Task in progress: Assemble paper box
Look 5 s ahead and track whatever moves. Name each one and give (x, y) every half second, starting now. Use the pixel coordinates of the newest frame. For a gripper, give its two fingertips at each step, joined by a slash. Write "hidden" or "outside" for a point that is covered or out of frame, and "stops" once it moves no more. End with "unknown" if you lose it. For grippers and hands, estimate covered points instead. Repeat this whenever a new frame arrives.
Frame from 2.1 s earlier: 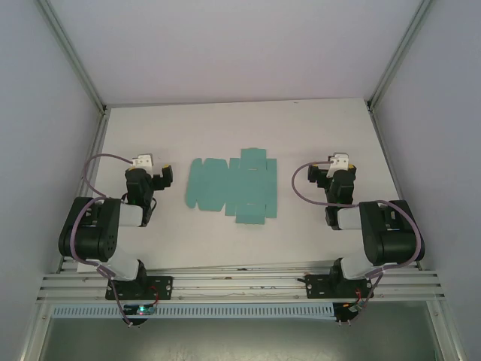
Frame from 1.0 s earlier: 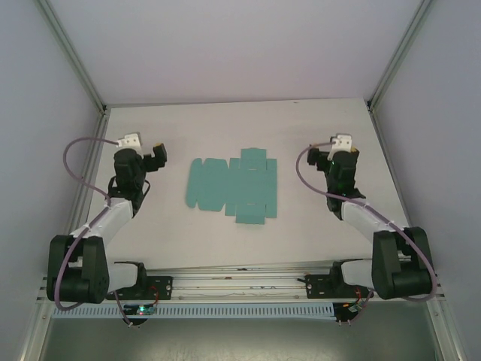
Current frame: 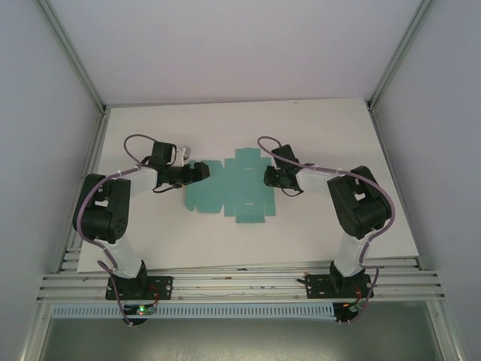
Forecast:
teal paper box: (232, 186) (231, 170) (230, 153) (226, 150) (225, 149) (228, 159) (237, 185) (236, 193) (235, 193) stops
robot's left gripper: (195, 178)/(210, 172) (207, 166)/(208, 166) (199, 150)/(200, 150) (193, 151)/(194, 151) (192, 150)/(192, 150) (151, 165)/(174, 156) (167, 165)/(189, 156) (195, 154)/(214, 148) (211, 155)/(226, 151) (218, 158)/(228, 155) (226, 156)/(227, 155)
robot's right gripper: (267, 177)/(272, 177) (268, 173)/(280, 175) (274, 153)/(285, 151) (271, 150)/(274, 147) (269, 155)/(270, 155) (266, 160)/(266, 160) (256, 160)/(256, 160) (248, 161)/(248, 161) (246, 161)/(246, 161) (245, 163)/(245, 163) (248, 165)/(248, 165)

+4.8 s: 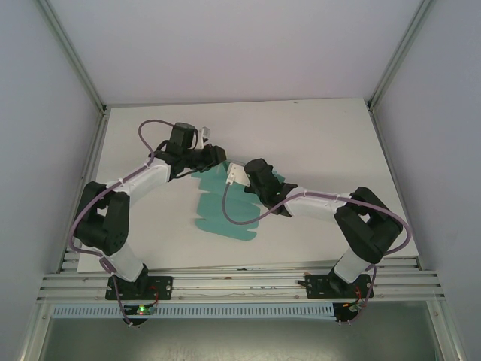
teal paper box: (233, 196) (230, 194) (235, 187) (233, 185) (229, 180) (230, 181) (229, 182) (236, 189) (237, 191) (239, 191) (242, 192)
robot's left gripper: (224, 159)/(228, 156) (226, 155)/(226, 155) (170, 161)/(191, 152) (185, 175)/(200, 169) (204, 174)/(214, 171) (214, 170)/(216, 170) (214, 171)/(214, 171) (185, 174)/(206, 170) (165, 162)/(187, 153) (197, 173)/(209, 171) (211, 179)/(222, 182)
robot's right gripper: (248, 165)/(249, 165) (249, 165)/(249, 165) (260, 163)/(260, 163) (259, 160)/(259, 160) (257, 158)/(257, 158) (256, 161)/(256, 161) (256, 164)/(256, 163) (250, 163)/(250, 163) (243, 164)/(243, 164) stops

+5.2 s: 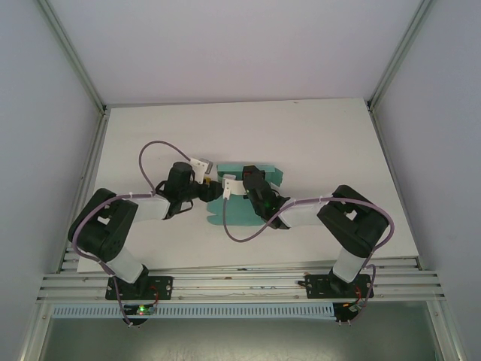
robot's left gripper: (212, 179)/(224, 183) (214, 180)/(226, 185) (225, 172)/(227, 172) (225, 171)/(226, 171) (226, 170)/(227, 171) (212, 172)/(229, 180) (199, 172)/(222, 180) (189, 180)/(209, 182) (217, 176)/(227, 180) (217, 171)/(229, 175) (226, 176)/(232, 180)
robot's right gripper: (246, 167)/(246, 167) (247, 171)/(247, 170) (247, 171)/(247, 170) (249, 174)/(251, 167) (258, 165)/(258, 165) stops

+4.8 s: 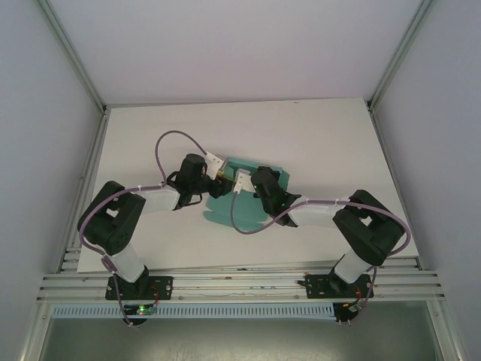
teal paper box: (244, 192) (241, 191) (239, 189) (237, 186) (235, 185) (233, 184) (235, 182) (237, 183) (238, 183) (237, 183) (233, 178)
robot's left gripper: (226, 176)/(234, 181) (224, 172)/(232, 177) (192, 167)/(215, 170) (177, 174)/(199, 170) (206, 171)/(221, 175) (215, 162)/(220, 163) (218, 159)/(219, 159) (208, 168)/(220, 169) (208, 167)/(224, 169) (217, 162)/(220, 162) (213, 158)/(214, 158)
robot's right gripper: (260, 168)/(260, 168) (257, 167)/(258, 167) (254, 162)/(254, 162) (250, 166)/(250, 166) (250, 164)/(250, 164) (248, 166)/(248, 166) (247, 165)/(248, 165) (251, 164)/(251, 164) (252, 166)/(252, 166) (251, 166)/(251, 166) (253, 157)/(273, 137)

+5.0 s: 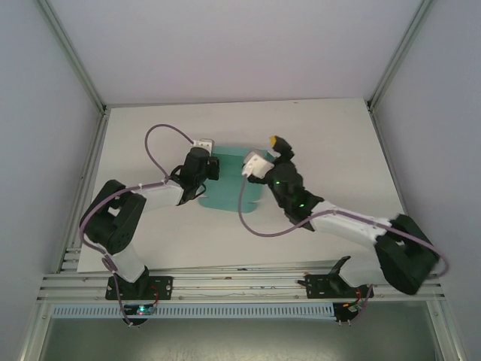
robot's right gripper: (252, 158)/(272, 138) (256, 141)/(282, 127) (249, 155)/(271, 144) (249, 145)/(272, 143) (257, 149)/(282, 151) (273, 164)/(299, 164) (262, 161)/(286, 158) (250, 162)/(274, 156) (274, 159)/(301, 154) (285, 154)/(305, 151) (253, 169)/(265, 161)

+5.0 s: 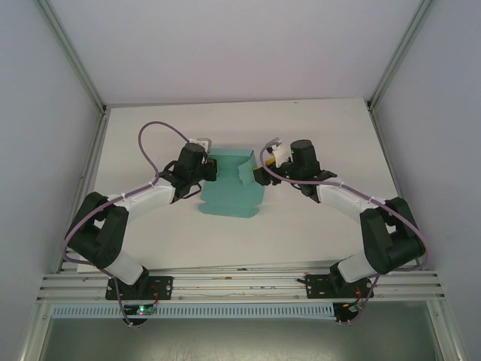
teal paper box: (230, 181) (231, 180) (232, 179) (233, 181) (233, 184) (234, 183) (237, 179) (243, 173) (247, 173) (247, 177) (244, 179)
robot's right gripper: (253, 169)/(265, 161) (247, 170)/(259, 160) (248, 175)/(258, 166) (258, 175)/(274, 160) (278, 166)/(296, 156) (257, 176)/(268, 164) (252, 162)/(259, 158) (262, 150)/(262, 150) (266, 148)/(267, 148) (260, 157)/(272, 154) (257, 162)/(271, 156)

